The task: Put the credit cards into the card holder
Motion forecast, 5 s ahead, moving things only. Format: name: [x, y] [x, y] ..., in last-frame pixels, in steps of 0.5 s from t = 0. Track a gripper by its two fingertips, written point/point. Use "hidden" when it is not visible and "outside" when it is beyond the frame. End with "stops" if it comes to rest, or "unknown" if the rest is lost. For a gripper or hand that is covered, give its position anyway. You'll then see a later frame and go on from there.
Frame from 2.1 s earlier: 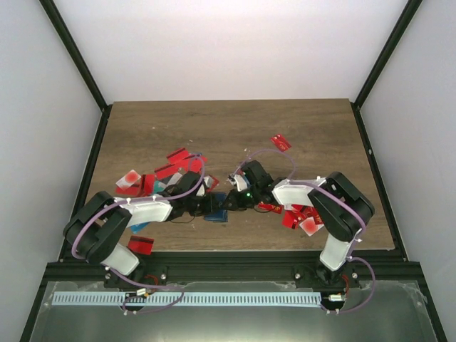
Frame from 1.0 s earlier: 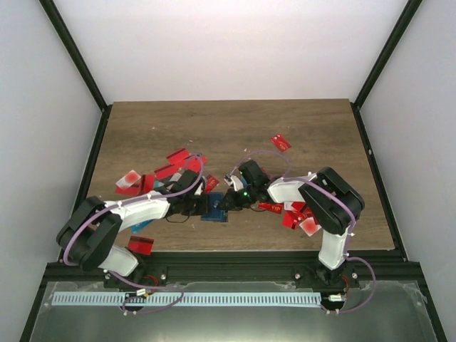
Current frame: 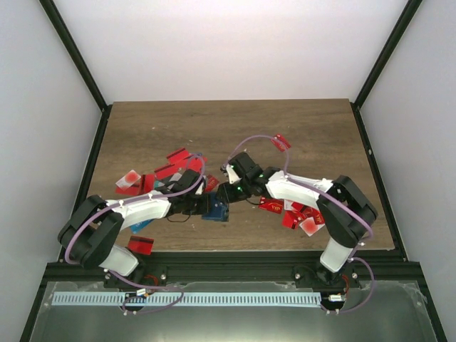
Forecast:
robot's right gripper: [216, 198]/[225, 196] [217, 204]/[225, 201] [221, 202]/[222, 202] [213, 204]/[218, 202] [212, 203]/[217, 202] [219, 196]/[225, 195] [226, 205]/[230, 204] [220, 207]/[223, 206] [218, 206]/[220, 206] [216, 205]/[218, 205] [217, 201]/[219, 201]

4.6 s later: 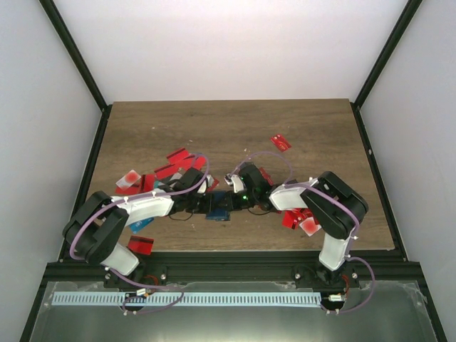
robot's left gripper: [215, 206]/[215, 206] [215, 206]/[215, 206] [217, 203]/[217, 203] [216, 199]/[220, 199] [217, 201]/[223, 201] [221, 203]/[221, 203] [220, 202]/[220, 202] [218, 202]/[218, 202] stops
robot's right gripper: [216, 205]/[218, 205] [218, 202]/[220, 202] [225, 213]/[225, 213] [226, 214]/[226, 214] [226, 214]/[226, 214] [226, 214]/[226, 214] [226, 214]/[226, 214] [226, 214]/[226, 214] [226, 214]/[226, 214] [227, 215]/[227, 215] [222, 215]/[222, 215]

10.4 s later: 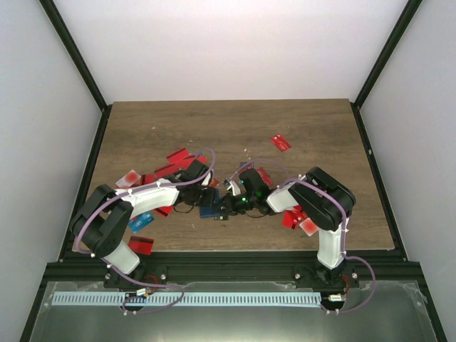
robot's left gripper: [212, 200]/[212, 200] [211, 200]/[211, 200] [211, 200]/[211, 200] [211, 200]/[211, 200] [209, 200]/[211, 200] [201, 196]/[208, 196] [194, 206]/[198, 206] [200, 205]/[202, 205] [203, 207]/[205, 207] stops
robot's right gripper: [214, 210]/[214, 210] [214, 210]/[214, 210] [222, 204]/[222, 204] [215, 198]/[215, 198] [215, 199]/[215, 199] [217, 202]/[217, 202] [212, 200]/[212, 200] [211, 197]/[216, 196] [214, 196]/[221, 194] [212, 198]/[218, 195] [214, 196]/[217, 196]

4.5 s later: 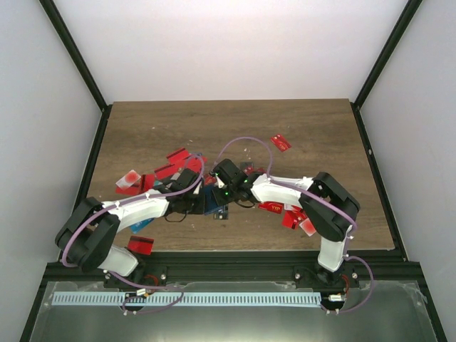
dark blue card holder: [211, 199] [211, 199] [211, 198] [212, 198] [212, 197] [209, 194] [205, 191] [200, 187] [201, 187] [204, 188] [215, 193]
robot's left gripper: [203, 206]/[206, 206] [203, 206]/[206, 206] [201, 197]/[204, 197] [202, 200]/[205, 200] [202, 200]/[205, 200] [203, 200]/[205, 200] [204, 201]/[206, 201] [191, 181]/[194, 180] [184, 181]/[187, 180] [193, 181]/[195, 181] [201, 187]/[204, 187]
robot's right gripper: [212, 198]/[218, 195] [215, 196]/[216, 196] [215, 196]/[215, 196] [211, 193]/[211, 193] [210, 194]/[210, 194] [210, 193]/[210, 193] [206, 188]/[206, 188] [200, 185]/[200, 185] [200, 185]/[200, 185] [205, 187]/[205, 187] [208, 194]/[213, 192]

